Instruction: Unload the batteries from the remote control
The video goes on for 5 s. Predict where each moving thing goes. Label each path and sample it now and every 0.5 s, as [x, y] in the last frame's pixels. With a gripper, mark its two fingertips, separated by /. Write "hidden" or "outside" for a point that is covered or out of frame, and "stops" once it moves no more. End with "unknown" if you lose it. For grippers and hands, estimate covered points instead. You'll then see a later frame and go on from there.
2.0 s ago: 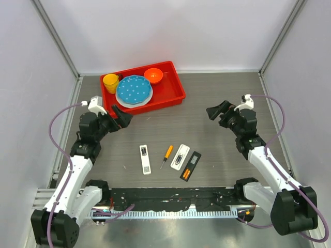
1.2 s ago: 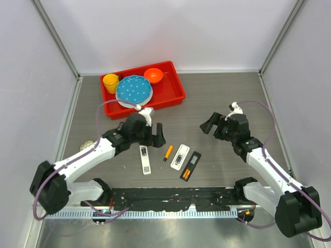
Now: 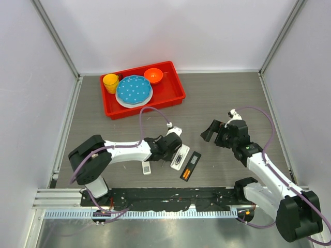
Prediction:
orange-handled screwdriver: [167, 157] hidden [168, 151] [173, 153] [175, 151] [175, 150] [176, 150] [177, 150] [177, 150] [176, 153] [175, 154]
robot's left gripper: [168, 155]/[169, 155] [163, 150]/[164, 151] [168, 151]/[169, 151] [175, 153]/[176, 153] [176, 152]/[177, 152] [176, 150]/[177, 151] [172, 146]/[181, 154] [182, 155]/[184, 156] [182, 154]/[183, 155] [183, 158]/[183, 160] [182, 158]/[182, 160]
robot's right gripper: [202, 135]/[216, 139] [202, 136]/[216, 139] [191, 128]/[200, 128] [176, 135]/[180, 134] [178, 139]/[180, 138] [177, 140]/[179, 139] [178, 140]/[179, 139] [178, 141]/[180, 140] [178, 140]/[184, 136] [178, 146]/[178, 139] [179, 147]/[178, 142]

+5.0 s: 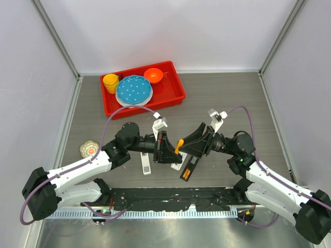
orange-handled screwdriver: [175, 153] [176, 154] [176, 155] [176, 155] [177, 152] [180, 149] [184, 150] [195, 145] stops
robot's left gripper: [182, 158]/[182, 160] [182, 159]/[182, 161] [182, 160]/[182, 162] [182, 161]/[182, 163] [178, 148]/[181, 161] [149, 137]/[164, 142] [148, 149]/[164, 154] [170, 157]/[184, 166] [171, 157]/[184, 166] [170, 158]/[181, 166] [171, 160]/[178, 165]
robot's right gripper: [179, 148]/[178, 142] [179, 145]/[178, 142] [179, 145]/[178, 143] [179, 146]/[178, 144] [178, 143]/[179, 142] [184, 136]/[186, 135] [189, 134]/[191, 134] [201, 131]/[203, 132] stops

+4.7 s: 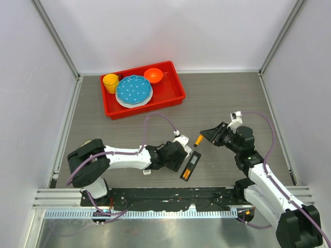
orange-handled screwdriver: [196, 146] [197, 146] [197, 147] [198, 147] [198, 141] [197, 138] [196, 137] [195, 135] [194, 134] [192, 133] [192, 131]
wide white remote control: [181, 157] [181, 158] [181, 160] [188, 150] [187, 145] stops
robot's left gripper: [170, 159]/[179, 165] [171, 160]/[178, 166] [170, 162]/[177, 168] [174, 153]/[181, 159] [177, 144]/[183, 150] [171, 143]/[181, 154] [173, 143]/[182, 154] [175, 144]/[181, 150] [176, 145]/[182, 152] stops
robot's right gripper: [202, 132]/[203, 133] [202, 134]/[203, 134] [203, 134]/[205, 135] [205, 134]/[207, 135] [203, 129]/[205, 130] [204, 125]/[206, 126] [204, 123]/[206, 124] [204, 121]/[206, 122] [201, 121]/[203, 122] [198, 120]/[200, 121] [196, 120]/[198, 120]

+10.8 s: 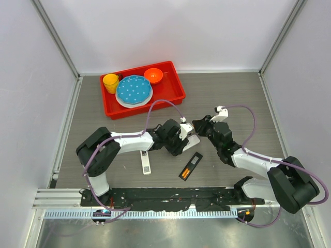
orange-handled screwdriver: [190, 132] [191, 133] [192, 133] [191, 134] [190, 133] [191, 134] [192, 136] [191, 138] [191, 139] [193, 140] [195, 139]
robot's right gripper: [194, 122]/[196, 122] [195, 122]/[198, 122] [196, 122]/[199, 123] [195, 122]/[198, 123] [194, 121]/[196, 121] [198, 122]/[200, 123] [199, 122]/[200, 123] [194, 126]/[196, 127] [197, 126]/[198, 127] [199, 127]/[201, 128] [200, 127]/[202, 128]

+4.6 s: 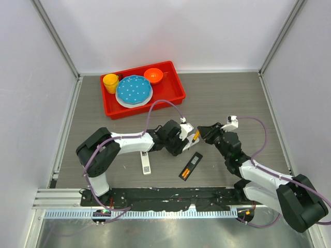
orange-handled screwdriver: [193, 140] [195, 139] [195, 140] [195, 140] [195, 141] [195, 140] [197, 139] [198, 140] [198, 140] [193, 133] [188, 128]
robot's left gripper: [175, 145]/[180, 151] [170, 141]/[179, 150] [168, 139]/[176, 147] [170, 139]/[173, 141] [176, 139]/[176, 139] [180, 140]/[181, 141] [180, 141]/[180, 141] [182, 146]/[182, 146] [181, 145]/[181, 146] [179, 143]/[179, 143] [179, 144]/[179, 144]
robot's right gripper: [199, 127]/[201, 128] [200, 127]/[202, 128] [201, 127]/[203, 128] [201, 128]/[203, 129] [200, 128]/[202, 129] [200, 127]/[202, 128] [202, 127]/[204, 128] [203, 128]/[205, 129] [203, 128]/[205, 129] [198, 119]/[200, 120] [192, 114]/[194, 115]

